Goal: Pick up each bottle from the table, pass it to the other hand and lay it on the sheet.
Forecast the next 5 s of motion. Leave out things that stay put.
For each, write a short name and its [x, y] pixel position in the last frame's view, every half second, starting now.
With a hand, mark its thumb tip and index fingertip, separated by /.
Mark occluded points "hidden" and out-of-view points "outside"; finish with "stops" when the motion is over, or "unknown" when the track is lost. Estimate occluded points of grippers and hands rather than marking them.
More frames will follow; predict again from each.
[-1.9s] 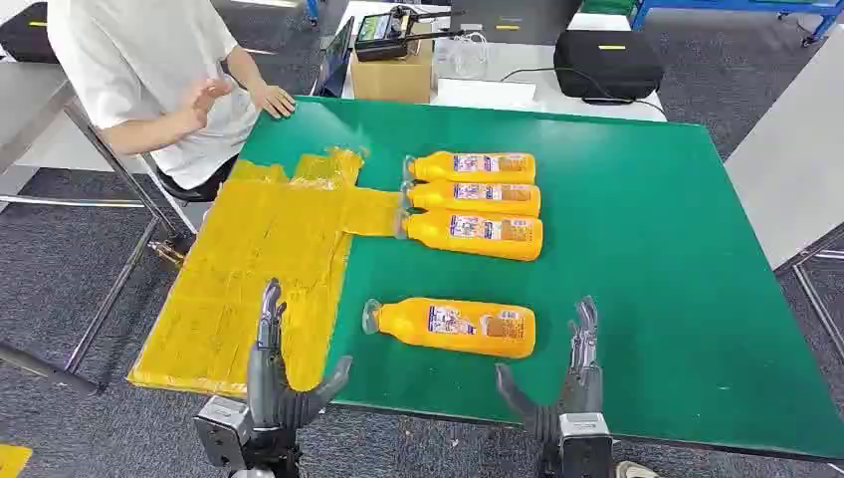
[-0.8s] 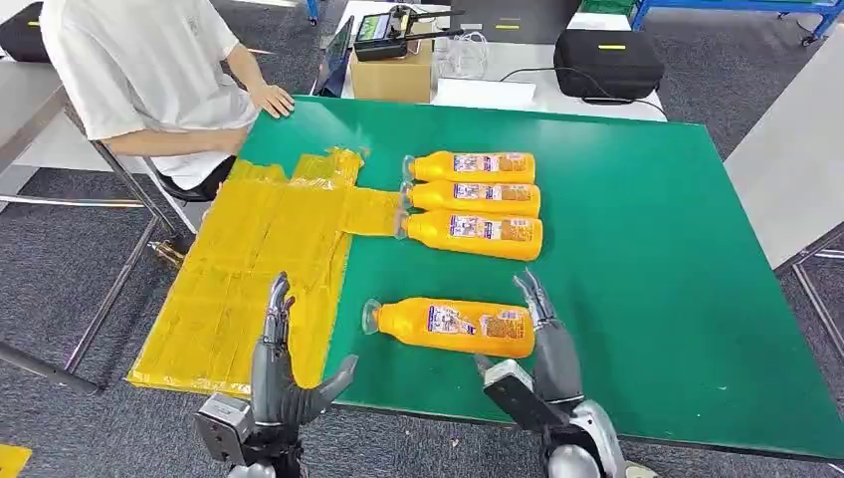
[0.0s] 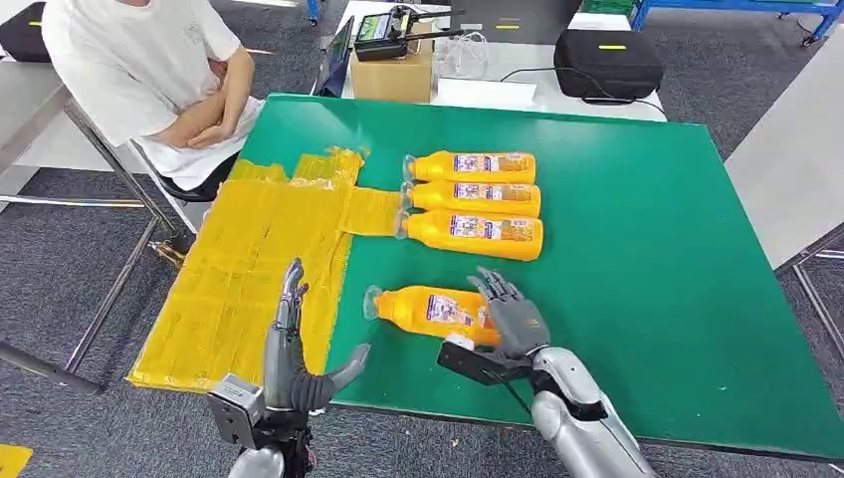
orange detergent bottle: [450, 316] [451, 310] [451, 308] [456, 300] [459, 289] [408, 304] [359, 321] [342, 334] [346, 327] [313, 312] [295, 298]
left robot hand: [367, 346]/[298, 260] [360, 343]/[291, 260] [355, 342]/[286, 260] [353, 340]/[284, 259] [355, 342]/[287, 262] [381, 354]/[322, 273] [396, 362]/[352, 276] [378, 357]/[352, 269] [374, 337]/[346, 279] [346, 314]/[299, 280] [326, 301]/[290, 273]
right robot hand: [455, 339]/[470, 277] [455, 335]/[460, 276] [456, 333]/[464, 272] [464, 328]/[470, 279] [477, 323]/[482, 275] [435, 349]/[433, 284] [393, 375]/[386, 298] [371, 387]/[365, 308] [363, 395]/[364, 296] [392, 416]/[396, 307] [416, 429]/[418, 308]
human hand on the right: [204, 131]/[189, 143] [199, 137]/[178, 148] [204, 139]/[185, 148] [207, 141]/[187, 152] [211, 145]/[192, 155] [209, 141]/[189, 152] [207, 139]/[187, 149] [207, 139]/[187, 149] [207, 139]/[187, 149] [204, 138]/[187, 151] [210, 150]/[197, 164]

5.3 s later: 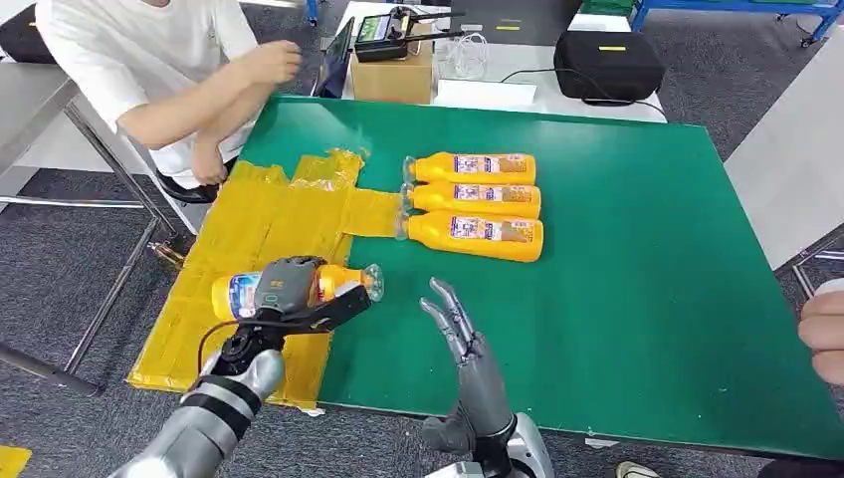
orange detergent bottle: [295, 290] [287, 275] [307, 284] [300, 276] [279, 226] [273, 186] stops
orange detergent bottle: [473, 235] [475, 254] [483, 332] [487, 337] [488, 336] [489, 334] [489, 329] [489, 318] [480, 293] [436, 300] [392, 307]
left robot hand: [320, 302]/[320, 260] [329, 296]/[325, 247] [354, 289]/[351, 231] [282, 235]/[230, 165] [194, 270]/[153, 223] [177, 290]/[126, 245] [186, 294]/[131, 238] [206, 284]/[164, 220] [243, 267]/[211, 214] [290, 297]/[255, 229] [338, 326]/[299, 244]
right robot hand: [425, 428]/[422, 301] [434, 409]/[431, 287] [434, 392]/[435, 280] [423, 387]/[442, 286] [466, 362]/[496, 287] [486, 364]/[515, 293] [497, 357]/[525, 292] [511, 341]/[536, 283] [510, 324]/[518, 277] [473, 337]/[480, 281] [436, 350]/[441, 285]
human hand on the left: [293, 57]/[301, 51] [446, 212]/[472, 228] [449, 277]/[474, 299] [362, 211]/[376, 225] [267, 200]/[272, 220] [261, 161]/[268, 180] stops

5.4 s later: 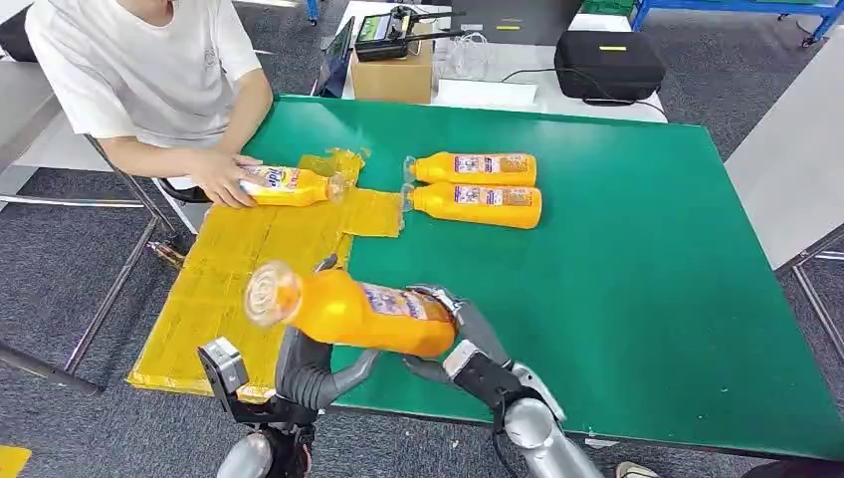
orange detergent bottle: [356, 313] [338, 310] [336, 305] [334, 299] [329, 285] [317, 270] [290, 259] [310, 278] [311, 281] [293, 271] [263, 241]
orange detergent bottle: [475, 205] [475, 205] [475, 205] [475, 205] [475, 205] [476, 210] [478, 251] [472, 327] [474, 334] stops
left robot hand: [376, 350]/[335, 256] [374, 341]/[344, 256] [375, 332]/[352, 267] [367, 326]/[349, 267] [348, 316]/[338, 251] [327, 302]/[322, 236] [312, 284]/[304, 233] [330, 295]/[326, 243] [330, 277]/[315, 203] [303, 265]/[265, 182] [257, 269]/[185, 192]
right robot hand: [406, 360]/[410, 288] [382, 357]/[379, 288] [381, 348]/[374, 282] [391, 349]/[390, 281] [423, 351]/[431, 270] [450, 352]/[464, 261] [456, 346]/[463, 257] [461, 343]/[466, 255] [462, 342]/[466, 255] [453, 349]/[466, 269] [452, 375]/[478, 302]
human hand on the left: [261, 161]/[265, 181] [262, 161]/[265, 181] [262, 158]/[267, 180] [299, 157]/[310, 181] [395, 161]/[410, 183] [473, 170]/[491, 191] [476, 209]/[494, 237] [450, 265]/[459, 301] [348, 212]/[357, 233] [259, 196]/[268, 215] [216, 210]/[225, 234]

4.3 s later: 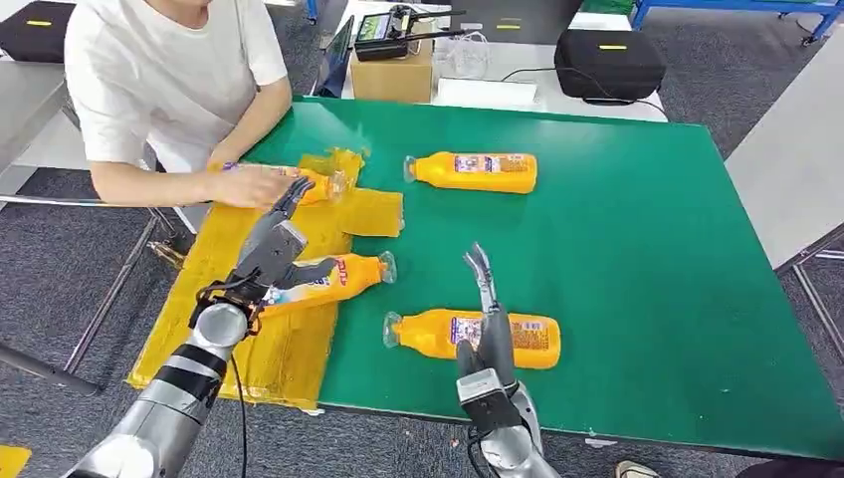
orange detergent bottle: [311, 283] [266, 255] [259, 221] stops
orange detergent bottle: [475, 338] [476, 338] [481, 339] [481, 339] [481, 339] [479, 332] [483, 305] [488, 293] [493, 285] [444, 275] [373, 297]
left robot hand: [330, 267]/[309, 180] [262, 261]/[199, 185] [249, 281]/[165, 203] [256, 285]/[170, 207] [263, 288]/[181, 211] [271, 291]/[196, 213] [281, 285]/[218, 199] [294, 276]/[240, 195] [294, 280]/[240, 203] [374, 357]/[343, 289] [359, 338]/[321, 274]
right robot hand: [463, 342]/[466, 255] [439, 360]/[466, 290] [472, 397]/[497, 320] [497, 383]/[507, 307] [500, 374]/[514, 300] [494, 365]/[516, 295] [501, 343]/[508, 288] [508, 335]/[510, 280] [514, 331]/[524, 279] [456, 339]/[475, 275] [405, 359]/[413, 289]
human hand on the left: [286, 180]/[295, 193] [218, 222]/[228, 248] [214, 191]/[220, 213] [187, 154]/[193, 166] [188, 162]/[189, 175] [200, 186]/[195, 205] [204, 189]/[195, 210] [207, 191]/[198, 211] [208, 193]/[199, 211] [203, 188]/[195, 205] [203, 188]/[195, 205]

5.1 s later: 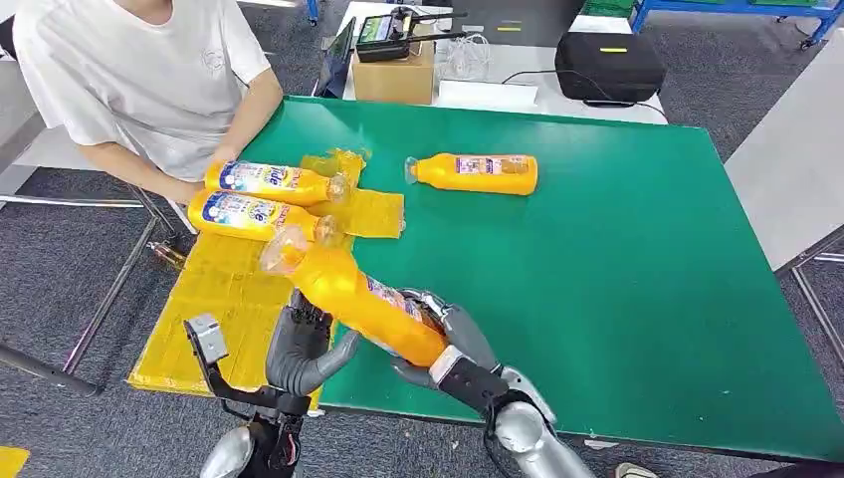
orange detergent bottle: [359, 301] [335, 318] [336, 309] [304, 284] [313, 274] [322, 279] [319, 277] [316, 275] [314, 274] [261, 271] [250, 257]
orange detergent bottle: [473, 173] [473, 173] [473, 173] [473, 173] [473, 173] [474, 197] [475, 257] [476, 317] [477, 353] [481, 344] [483, 342]
left robot hand: [356, 334]/[316, 271] [368, 338]/[357, 269] [365, 329]/[340, 275] [327, 304]/[286, 261] [318, 302]/[296, 246] [327, 298]/[322, 240] [335, 291]/[325, 225] [344, 284]/[329, 210] [306, 261]/[263, 181] [217, 266]/[177, 215] [196, 274]/[152, 230]
right robot hand: [394, 363]/[401, 292] [376, 379]/[373, 302] [359, 397]/[357, 285] [373, 400]/[364, 300] [393, 413]/[365, 306] [396, 414]/[370, 304] [396, 406]/[386, 295] [396, 397]/[401, 287] [413, 378]/[436, 286] [459, 372]/[488, 298] [476, 371]/[506, 302]
human hand on the left: [203, 188]/[195, 205] [203, 188]/[195, 205] [203, 188]/[195, 205] [201, 174]/[196, 191] [252, 128]/[253, 141] [339, 98]/[348, 104] [360, 120]/[372, 127] [381, 142]/[395, 149] [324, 199]/[335, 212] [221, 236]/[228, 256] [227, 227]/[237, 246]
human hand on the right: [220, 164]/[204, 180] [220, 164]/[204, 180] [220, 164]/[204, 180] [220, 163]/[204, 180] [220, 162]/[204, 180] [220, 162]/[204, 180] outside outside [222, 162]/[207, 178] [216, 165]/[199, 178] [215, 167]/[228, 168]

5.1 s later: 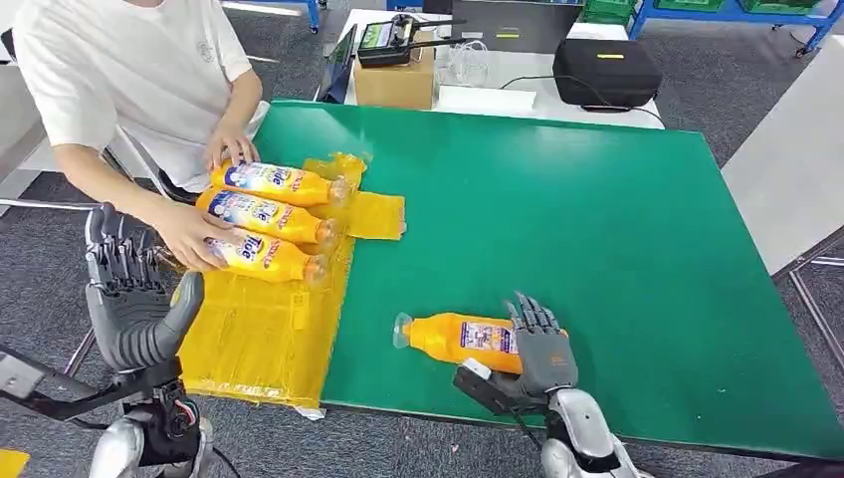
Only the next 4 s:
orange detergent bottle: [484, 342] [485, 341] [491, 334] [485, 314] [462, 318] [454, 316] [449, 307] [390, 311] [341, 315]
left robot hand: [195, 275]/[149, 231] [218, 279]/[179, 235] [233, 287]/[203, 235] [260, 275]/[235, 223] [272, 269]/[236, 218] [311, 301]/[261, 233] [365, 359]/[328, 275] [383, 376]/[346, 295] [373, 367]/[327, 288]
right robot hand: [477, 371]/[508, 302] [493, 368]/[524, 302] [524, 363]/[554, 300] [537, 350]/[545, 296] [510, 359]/[520, 303] [495, 367]/[511, 303] [482, 364]/[503, 297] [433, 366]/[453, 294] [395, 371]/[411, 294]
human hand on the left: [232, 224]/[244, 242] [223, 189]/[218, 213] [285, 87]/[295, 82] [294, 82]/[307, 88] stops
human hand on the right: [215, 168]/[236, 165] [207, 139]/[220, 141] [252, 87]/[264, 96] outside [216, 73]/[226, 88] stops

